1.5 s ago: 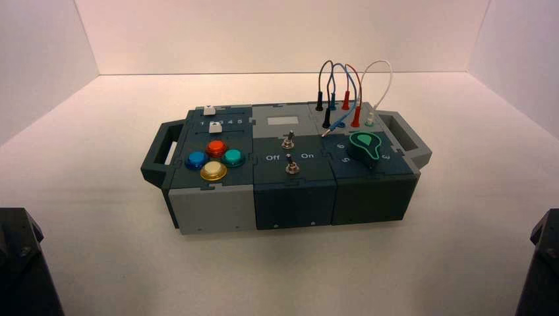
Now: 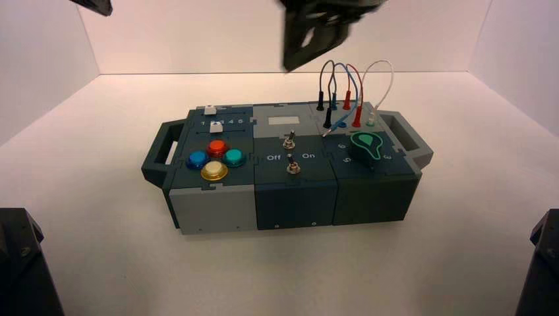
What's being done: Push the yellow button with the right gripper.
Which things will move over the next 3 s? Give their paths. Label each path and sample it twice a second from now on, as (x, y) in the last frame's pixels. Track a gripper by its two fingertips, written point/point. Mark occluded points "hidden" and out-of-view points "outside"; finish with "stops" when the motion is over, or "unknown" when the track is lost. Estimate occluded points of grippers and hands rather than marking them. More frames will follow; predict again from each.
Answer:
robot's left gripper: (104, 8)/(104, 8) (108, 39)/(108, 39) (109, 46)/(109, 46) stops
robot's right gripper: (292, 66)/(292, 66) (231, 129)/(232, 128) (212, 166)/(213, 166) (207, 185)/(208, 185) (216, 159)/(217, 158) (215, 169)/(215, 169) (218, 157)/(219, 156)

